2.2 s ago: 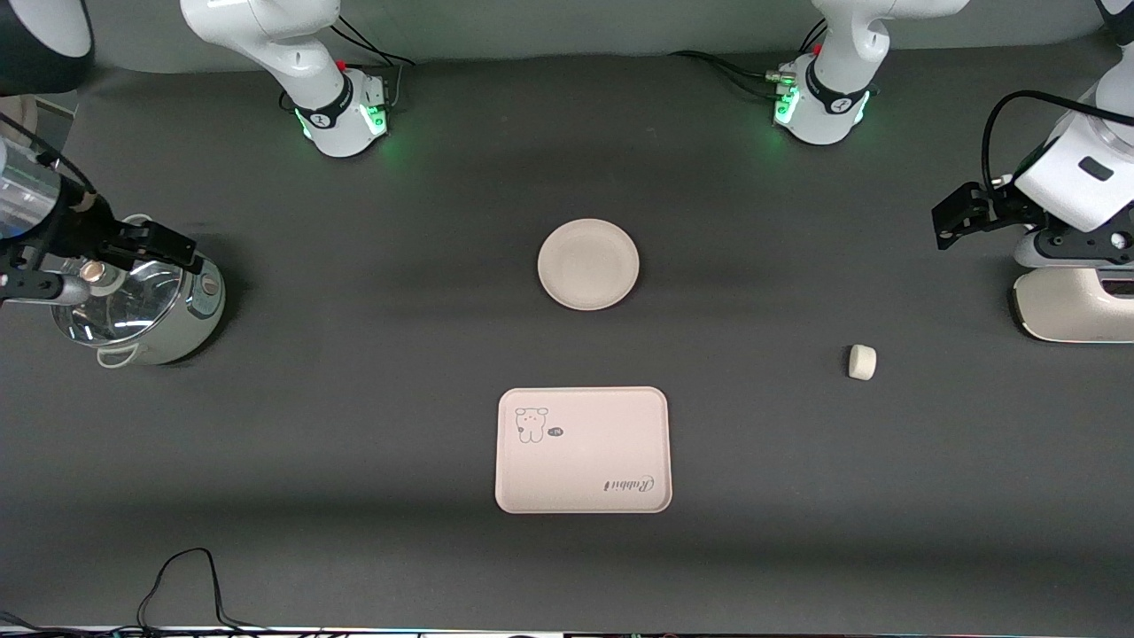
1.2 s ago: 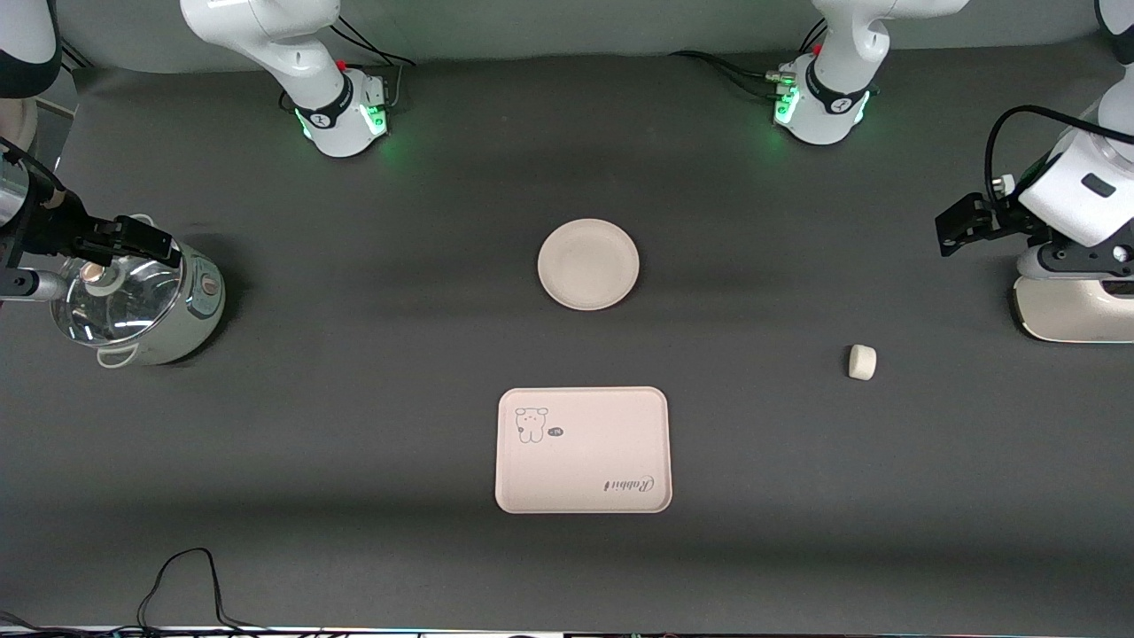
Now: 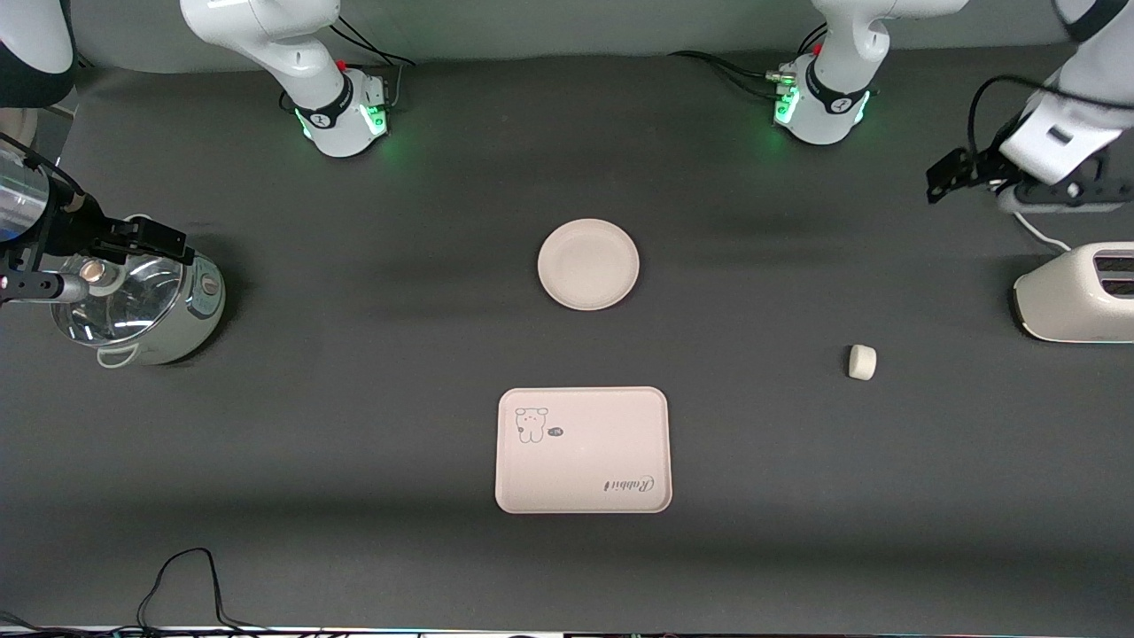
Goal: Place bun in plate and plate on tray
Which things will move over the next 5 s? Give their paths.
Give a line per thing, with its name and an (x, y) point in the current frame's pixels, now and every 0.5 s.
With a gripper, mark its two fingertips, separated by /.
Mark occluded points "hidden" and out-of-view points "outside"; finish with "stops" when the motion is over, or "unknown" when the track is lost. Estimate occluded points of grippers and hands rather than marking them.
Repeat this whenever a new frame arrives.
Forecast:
small white bun: (861, 362) (861, 362) (861, 362) (861, 362) (874, 349) (887, 337) (936, 258) (852, 245) (695, 262) hidden hidden
robot's left gripper: (933, 198)/(997, 196) (884, 285)/(939, 284) (863, 342)/(914, 341) (849, 359)/(896, 358) (852, 362)/(873, 361) (867, 342)/(889, 341) (920, 253)/(946, 252) (834, 240)/(861, 238) (683, 260)/(705, 253) (610, 255)/(629, 247) (587, 259)/(609, 249)
robot's right gripper: (128, 258)/(190, 258) (134, 258)/(195, 259) (136, 259)/(197, 259) (144, 264)/(204, 264) (151, 271)/(211, 271) (159, 271)/(220, 270) (188, 269)/(248, 264) (203, 268)/(260, 262) (208, 276)/(266, 270) (244, 280)/(301, 274) (263, 285)/(320, 277)

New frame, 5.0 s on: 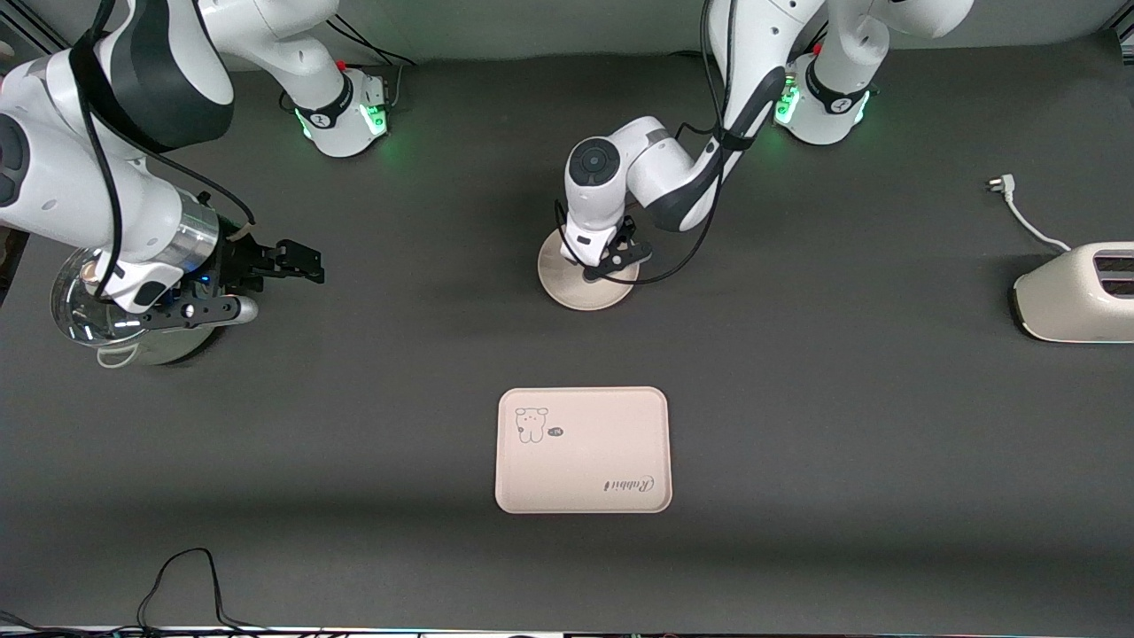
small white bun: hidden hidden (602, 266) (602, 266) (602, 266) (602, 266) (601, 272) (601, 296) (602, 331) (603, 369) (605, 422)
round white plate: (588, 264) (588, 264) (588, 264) (588, 264) (588, 264) (588, 264) (588, 269) (588, 290) (587, 322) (587, 357) (589, 410)
robot's left gripper: (587, 260)/(609, 250) (592, 270)/(633, 250) (717, 330)/(769, 308) (846, 346)/(906, 326) (954, 306)/(1019, 291) (953, 267)/(1025, 256) (972, 260)/(1048, 248) (977, 257)/(1056, 245) (967, 260)/(1045, 249) stops
robot's right gripper: (264, 285)/(320, 277) (319, 290)/(373, 282) (396, 285)/(446, 278) (469, 276)/(516, 269) (512, 280)/(555, 275) (515, 279)/(554, 274) (533, 279)/(541, 278) (540, 279)/(542, 279) (533, 298)/(535, 298) (525, 346)/(527, 346) (530, 399)/(532, 399)

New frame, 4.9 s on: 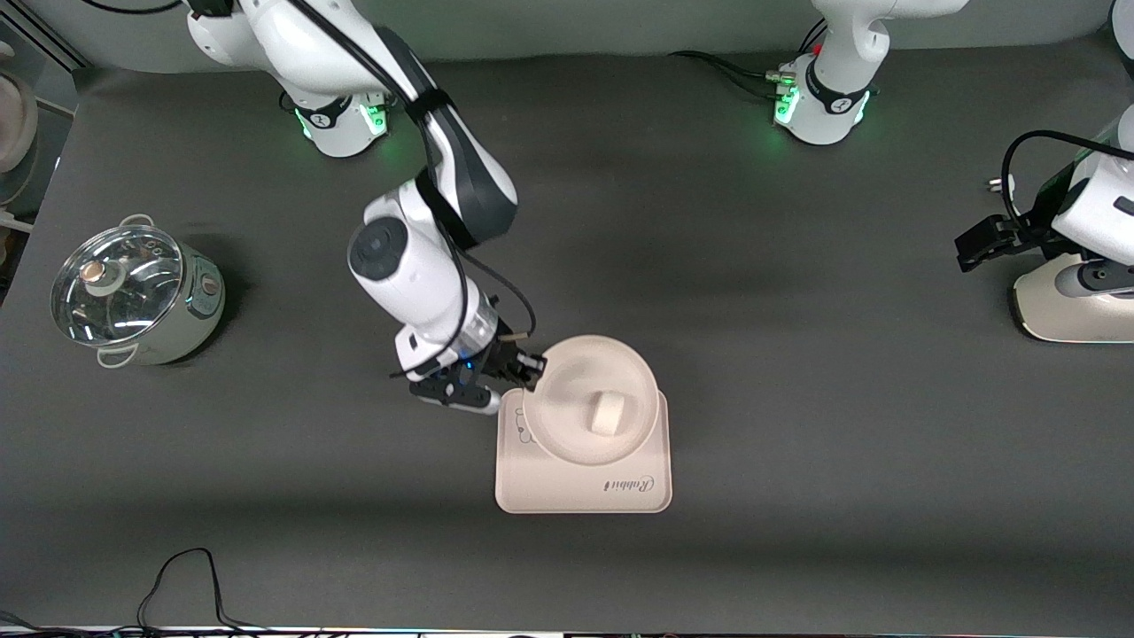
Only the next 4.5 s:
small white bun: (608, 413) (597, 450) (594, 464) stops
round white plate: (592, 401) (581, 438) (579, 454) stops
robot's right gripper: (529, 385)/(531, 386) (527, 423)/(529, 423) (528, 437)/(530, 438) (524, 436)/(545, 441) (500, 429)/(546, 441) (357, 397)/(410, 416) (237, 361)/(295, 373) (170, 343)/(228, 354) (176, 319)/(234, 325) (167, 289)/(224, 295)

